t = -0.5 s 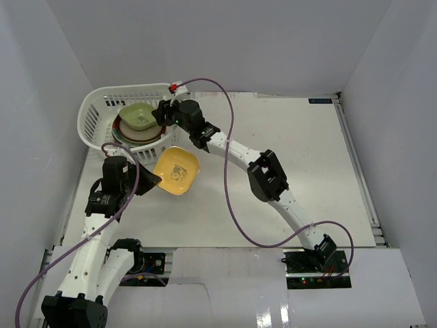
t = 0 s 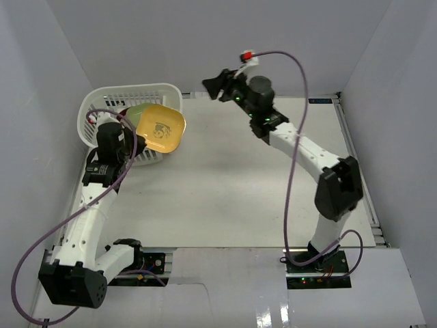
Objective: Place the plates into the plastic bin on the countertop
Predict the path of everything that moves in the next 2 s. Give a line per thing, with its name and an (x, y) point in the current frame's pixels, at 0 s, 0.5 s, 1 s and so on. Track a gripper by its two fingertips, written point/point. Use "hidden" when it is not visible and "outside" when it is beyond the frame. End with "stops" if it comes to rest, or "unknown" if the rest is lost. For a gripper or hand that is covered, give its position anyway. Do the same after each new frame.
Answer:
yellow square plate: (161, 128) (157, 112) stops
robot's left gripper: (142, 138)/(142, 138) (133, 114)/(133, 114) (117, 112)/(135, 99) (154, 133)/(171, 130) (163, 160)/(177, 166)
robot's right gripper: (203, 82)/(214, 80) (247, 149)/(248, 149) (242, 155)/(247, 155) (250, 159)/(256, 157) (261, 171)/(277, 162)

